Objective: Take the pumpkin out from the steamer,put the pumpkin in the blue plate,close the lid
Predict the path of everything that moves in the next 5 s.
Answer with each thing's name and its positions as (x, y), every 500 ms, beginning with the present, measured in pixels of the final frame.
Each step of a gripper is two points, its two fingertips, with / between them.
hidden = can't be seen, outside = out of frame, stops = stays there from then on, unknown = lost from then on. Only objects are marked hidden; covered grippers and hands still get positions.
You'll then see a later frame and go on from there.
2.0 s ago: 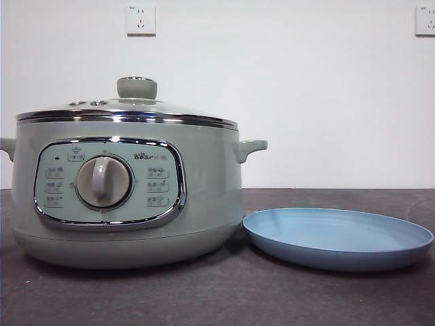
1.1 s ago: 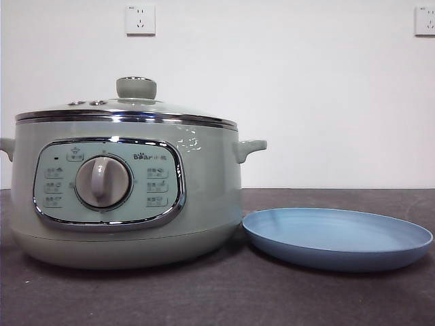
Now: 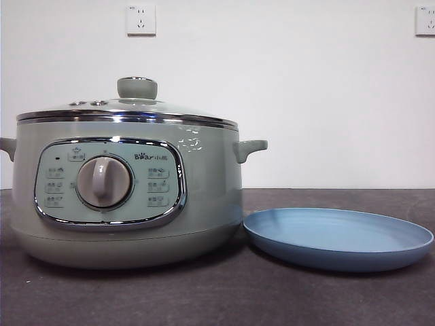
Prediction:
glass steamer lid: (127, 109) (127, 109) (127, 109) (127, 109) (127, 109) (127, 109) (110, 65) (67, 7) hidden hidden hidden
left gripper: outside outside (60, 22)/(92, 1) (116, 65)/(158, 39) (121, 93)/(160, 82) (123, 95)/(156, 91) (102, 43)/(134, 39) outside outside outside outside
right gripper: outside (387, 1)/(409, 18) (372, 0)/(410, 35) (367, 0)/(410, 36) (367, 1)/(411, 37) (368, 1)/(412, 37) (361, 0)/(399, 30) (295, 0)/(330, 31) (187, 0)/(226, 48) (102, 99)/(165, 112) (113, 170)/(176, 174)

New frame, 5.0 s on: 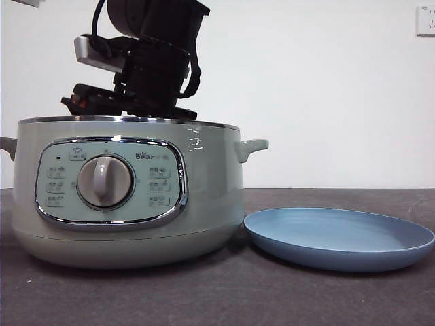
glass steamer lid: hidden hidden hidden (17, 0) (20, 0) (24, 0) (61, 0) (113, 69) (128, 100) (125, 103) (126, 106)
orange pumpkin: hidden (163, 96) (325, 83) (338, 169) (344, 202) (347, 221) stops
left gripper: outside outside outside outside outside outside outside (112, 46)/(145, 46) (125, 86)/(157, 81) stops
right gripper: (112, 173)/(175, 178) (131, 94)/(187, 89) (289, 92)/(349, 72) (301, 172)/(360, 156) (307, 204)/(367, 190) (300, 220)/(370, 211) (304, 78)/(372, 93) (382, 1)/(419, 16) (390, 0)/(426, 15) stops

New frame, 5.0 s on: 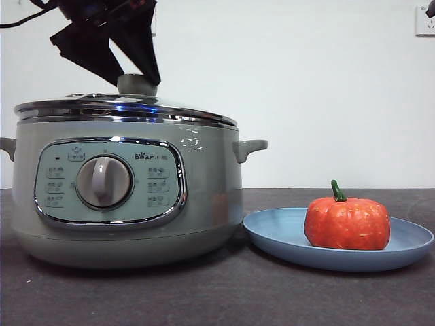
left gripper: (124, 88)/(158, 84) (122, 88)/(167, 78) outside outside outside outside outside outside outside outside outside
right gripper: (391, 0)/(427, 15) (403, 1)/(431, 21) (418, 9)/(434, 38) (423, 28)/(434, 56) (425, 40)/(434, 66) (431, 51)/(434, 75) (431, 52)/(434, 77) (434, 55)/(434, 79) outside outside outside

